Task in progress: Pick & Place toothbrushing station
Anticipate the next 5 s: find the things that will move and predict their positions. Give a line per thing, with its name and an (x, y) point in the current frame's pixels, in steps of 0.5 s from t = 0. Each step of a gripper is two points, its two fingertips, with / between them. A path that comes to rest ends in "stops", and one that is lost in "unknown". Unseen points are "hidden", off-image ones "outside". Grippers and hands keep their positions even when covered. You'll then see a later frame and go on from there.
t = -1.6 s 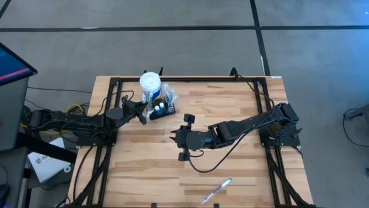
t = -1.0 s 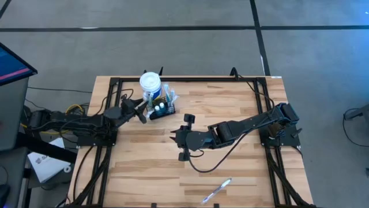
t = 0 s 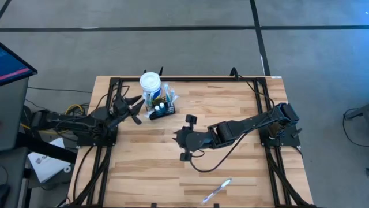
wrapped toothbrush: (217, 191) (217, 191) (217, 191) (217, 191) (217, 191) (217, 191) hidden hidden hidden hidden (195, 174)
robot's left gripper: (142, 96)/(145, 99) (150, 104)/(152, 108) (157, 111)/(159, 116) (159, 115)/(160, 120) stops
robot's right gripper: (173, 138)/(173, 134) (188, 150)/(189, 146) (200, 168)/(200, 164) (207, 186)/(206, 182) (209, 198)/(208, 194) (211, 199)/(210, 195) (211, 197)/(211, 194) (211, 199)/(210, 196) (206, 196)/(206, 196) (195, 185)/(195, 185) (190, 175)/(190, 175)

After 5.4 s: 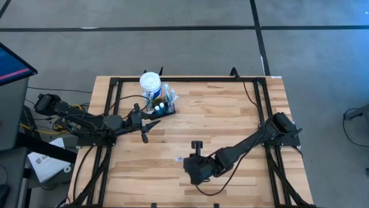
wrapped toothbrush: (191, 161) (188, 151) (184, 138) (181, 125) (180, 116) (178, 111) (177, 106) (174, 104) (172, 101) (171, 100) (170, 99)
robot's right gripper: (185, 160)/(185, 160) (182, 149)/(182, 149) (178, 133)/(178, 133) (177, 119)/(177, 119) (176, 110)/(176, 110) (174, 103)/(174, 103) (175, 99)/(175, 99) (171, 96)/(171, 96) (171, 95)/(171, 95) (171, 94)/(171, 94) (168, 93)/(168, 93)

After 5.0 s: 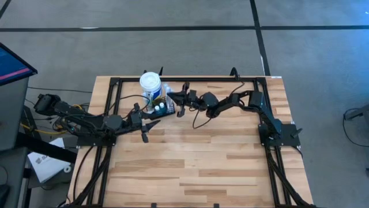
robot's right gripper: (168, 93)/(168, 93) (168, 90)/(168, 90) (168, 88)/(168, 88) (167, 90)/(167, 90) (165, 93)/(165, 93) (165, 93)/(165, 93) (167, 95)/(167, 95) (171, 96)/(171, 96) (172, 96)/(172, 96) stops

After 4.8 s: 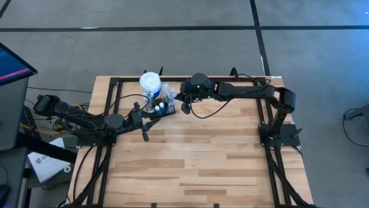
robot's left gripper: (159, 114)/(160, 118) (159, 114)/(160, 118) (159, 114)/(160, 119) (159, 114)/(160, 119) (159, 114)/(160, 119) (159, 114)/(160, 119) (157, 112)/(158, 117) (152, 117)/(153, 122) (153, 129)/(153, 134) (153, 129)/(152, 134) (147, 130)/(146, 135)
robot's right gripper: (174, 98)/(174, 98) (174, 98)/(174, 98) (169, 101)/(169, 101) (167, 101)/(167, 101) (167, 103)/(168, 101) (166, 100)/(168, 95) (169, 96)/(170, 92) (179, 104)/(179, 100) (191, 131)/(190, 128) (198, 145)/(198, 145) (212, 136)/(212, 136)

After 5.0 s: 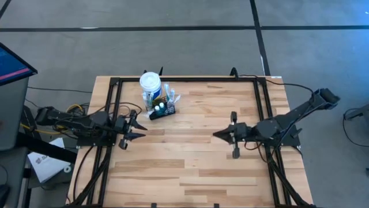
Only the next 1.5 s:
robot's left gripper: (147, 130)/(146, 135) (147, 124)/(146, 129) (148, 124)/(147, 128) (143, 122)/(142, 127)
robot's right gripper: (212, 136)/(212, 136) (218, 129)/(218, 129) (225, 128)/(225, 128) (230, 130)/(230, 130)

